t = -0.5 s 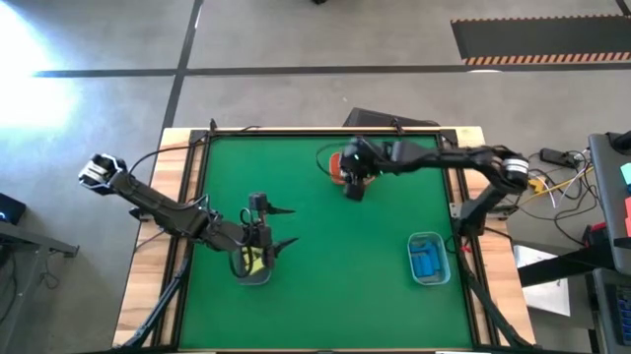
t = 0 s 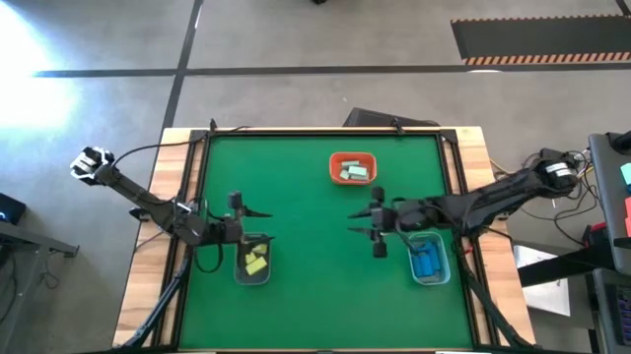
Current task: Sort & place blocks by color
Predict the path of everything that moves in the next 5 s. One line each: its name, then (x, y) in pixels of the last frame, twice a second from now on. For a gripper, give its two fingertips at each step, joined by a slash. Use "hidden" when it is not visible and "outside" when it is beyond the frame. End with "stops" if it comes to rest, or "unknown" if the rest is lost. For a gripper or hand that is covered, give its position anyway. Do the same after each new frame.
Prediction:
robot's left gripper: (274, 217)/(276, 237) (264, 220)/(264, 227) (252, 214)/(252, 219) (243, 204)/(244, 208) stops
robot's right gripper: (346, 224)/(346, 216) (374, 214)/(375, 206) (393, 204)/(394, 196) (405, 201)/(407, 193) (404, 213)/(404, 211) (402, 219)/(402, 219) stops

